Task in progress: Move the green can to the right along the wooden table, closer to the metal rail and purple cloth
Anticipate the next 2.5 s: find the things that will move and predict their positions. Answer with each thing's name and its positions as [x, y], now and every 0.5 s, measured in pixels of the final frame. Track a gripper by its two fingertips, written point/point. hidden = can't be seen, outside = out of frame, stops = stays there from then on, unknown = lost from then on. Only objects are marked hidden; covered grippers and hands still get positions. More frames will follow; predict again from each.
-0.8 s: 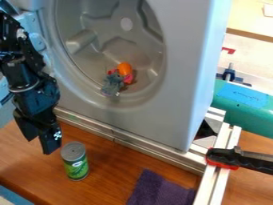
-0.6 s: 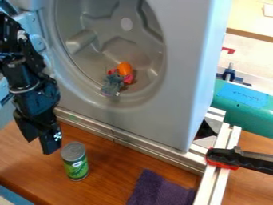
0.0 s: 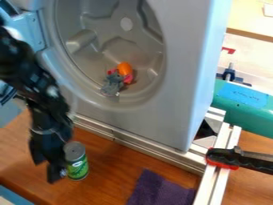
green can: [75, 161] [78, 160] [93, 155] [108, 151] [111, 150] [111, 150]
black robot gripper: [51, 183]/[37, 165] [65, 185]/[53, 165] [85, 175]/[72, 157] [104, 165]/[90, 150] [84, 155]/[68, 139] [77, 133]/[59, 117]

